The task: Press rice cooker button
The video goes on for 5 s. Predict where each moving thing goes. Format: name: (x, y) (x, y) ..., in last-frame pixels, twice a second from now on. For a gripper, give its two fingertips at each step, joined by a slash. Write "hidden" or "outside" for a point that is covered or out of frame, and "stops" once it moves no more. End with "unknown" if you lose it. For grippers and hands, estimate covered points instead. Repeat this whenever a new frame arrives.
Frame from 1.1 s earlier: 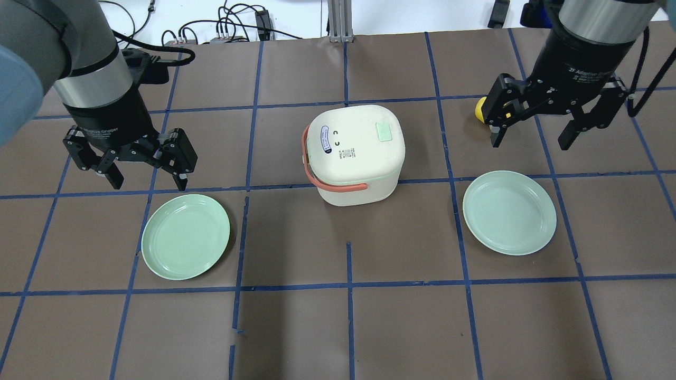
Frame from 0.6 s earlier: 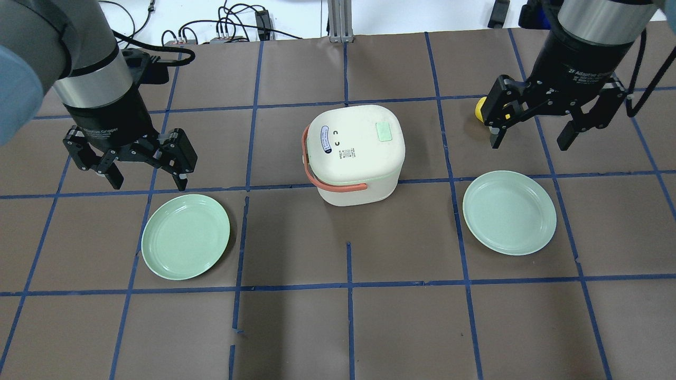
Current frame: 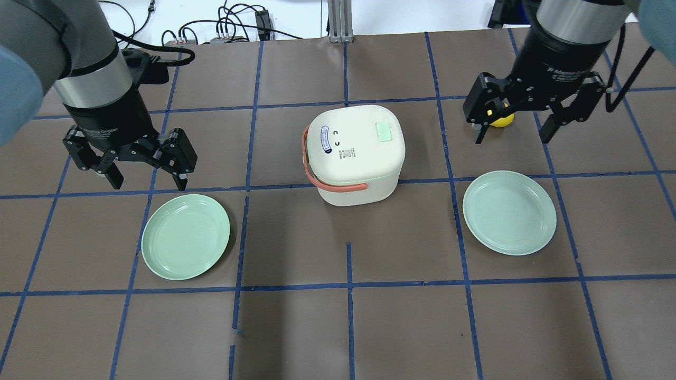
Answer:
robot's right gripper: (478, 138)/(539, 138) (408, 128)/(454, 124) (389, 124)/(408, 124) (390, 118)/(396, 118) (388, 117)/(394, 117) (386, 122)/(392, 122) (385, 124)/(391, 124) (385, 125)/(390, 125) (384, 119)/(391, 119) (384, 117)/(391, 117) (383, 123)/(389, 122)

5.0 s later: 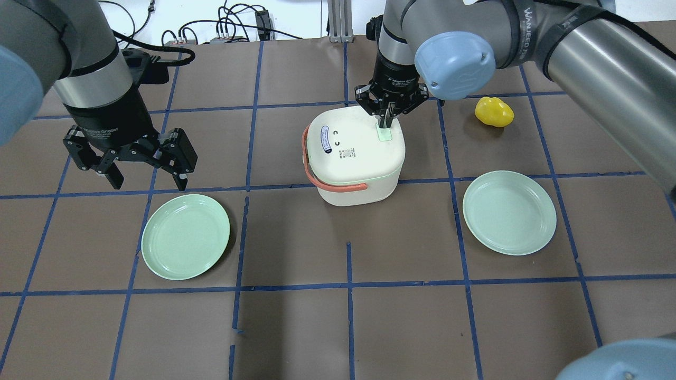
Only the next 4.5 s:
white rice cooker lid: (356, 144) (356, 144) (356, 143) (353, 136) (327, 124) (311, 118) stops
robot's right gripper: (383, 123)/(389, 122) (382, 125)/(389, 124) (382, 126)/(388, 125) (386, 115)/(395, 114) (397, 100)/(434, 97) (417, 103)/(474, 96) (418, 104)/(475, 96) (409, 89)/(465, 84) (460, 122)/(517, 116) (485, 118)/(544, 115)

